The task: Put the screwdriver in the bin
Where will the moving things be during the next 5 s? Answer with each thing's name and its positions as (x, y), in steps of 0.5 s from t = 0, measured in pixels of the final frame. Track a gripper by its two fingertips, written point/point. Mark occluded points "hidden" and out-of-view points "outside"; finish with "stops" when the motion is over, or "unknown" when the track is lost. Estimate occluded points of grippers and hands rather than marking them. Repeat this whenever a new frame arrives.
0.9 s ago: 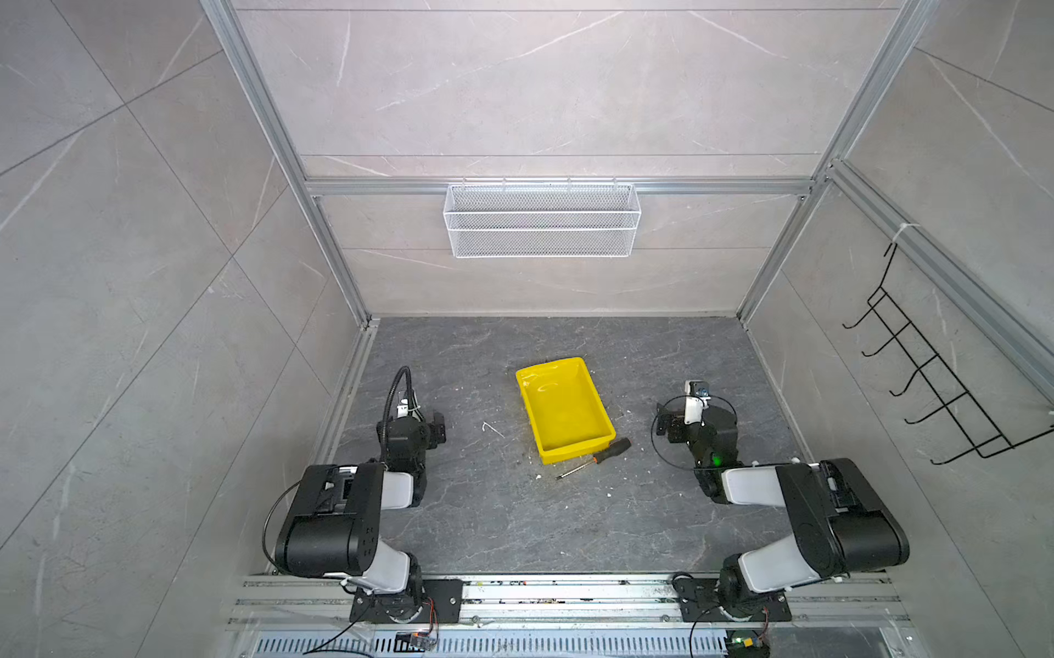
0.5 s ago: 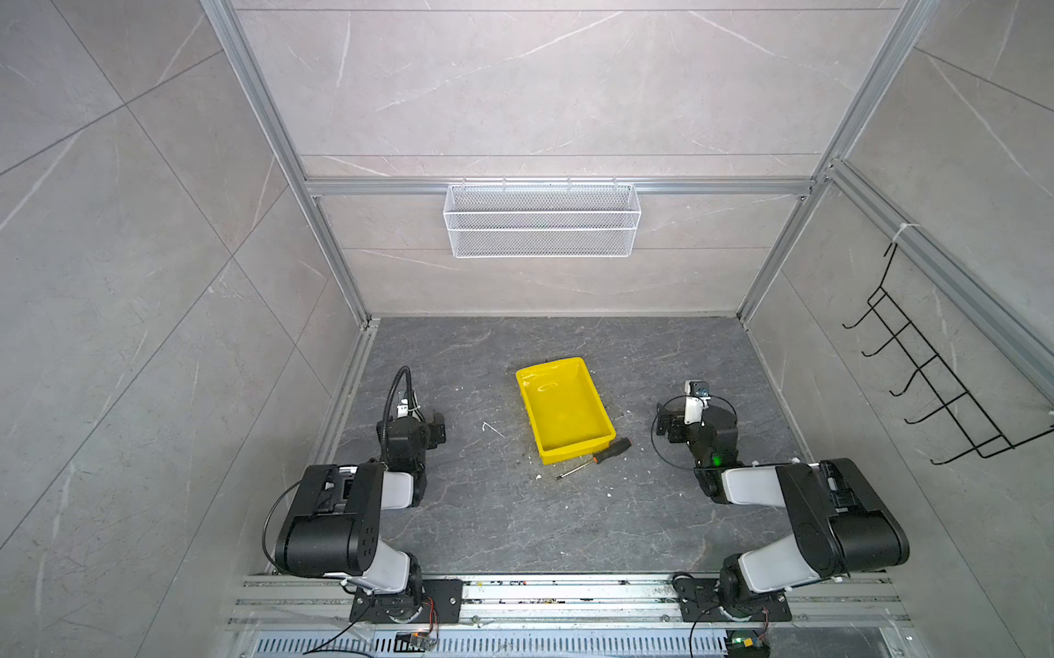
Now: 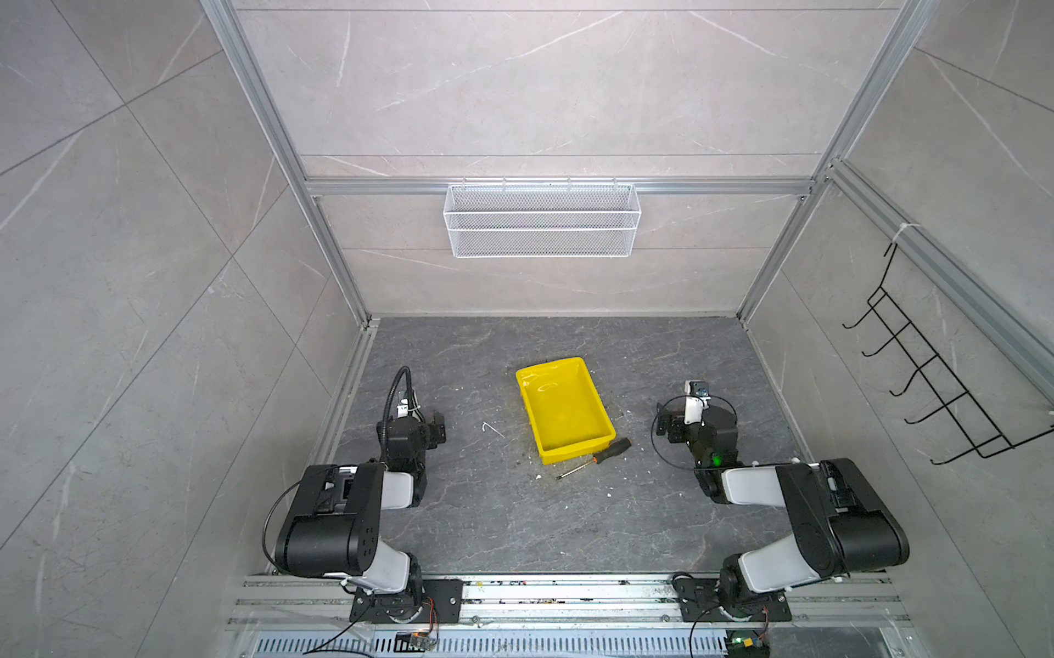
black-handled screwdriver: (598, 457) (598, 457) (598, 457) (598, 457) (598, 457) (598, 457) (598, 457) (595, 456) (593, 456) (601, 465) (621, 450)
left gripper: (385, 416)/(438, 415) (385, 416)/(438, 415) (400, 418)/(455, 419) (411, 415)/(457, 414) (427, 450)/(450, 443) (423, 459)/(445, 451) stops
right gripper: (662, 408)/(716, 408) (657, 413)/(711, 413) (669, 399)/(722, 403) (693, 413)/(730, 414) (651, 444)/(672, 451) (627, 448)/(640, 460) (618, 444)/(631, 458) (611, 441)/(623, 456) (611, 440)/(620, 453) (614, 448)/(622, 457) (629, 427)/(637, 432)

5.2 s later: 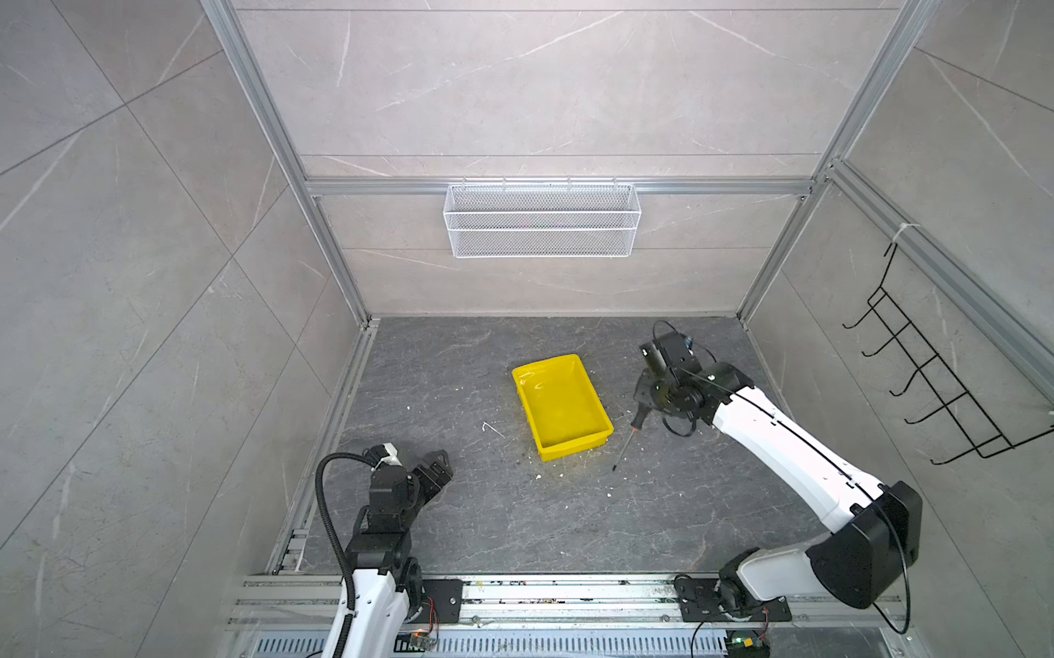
black-handled screwdriver: (631, 436) (595, 396) (584, 407) (573, 411) stops
left gripper: (423, 459)/(445, 452) (423, 459)/(445, 452) (423, 459)/(445, 452) (423, 459)/(445, 452) (423, 459)/(445, 452) (425, 459)/(446, 452) (425, 459)/(448, 452) (425, 459)/(448, 452) (420, 455)/(445, 449) (406, 447)/(438, 441) (384, 438)/(438, 434)
right gripper: (637, 410)/(646, 413) (595, 373)/(605, 375) (579, 390)/(590, 390) (565, 392)/(578, 392) (565, 395)/(585, 395) (648, 420)/(681, 418) (665, 411)/(721, 416) (670, 411)/(729, 419) (663, 416)/(719, 417) stops

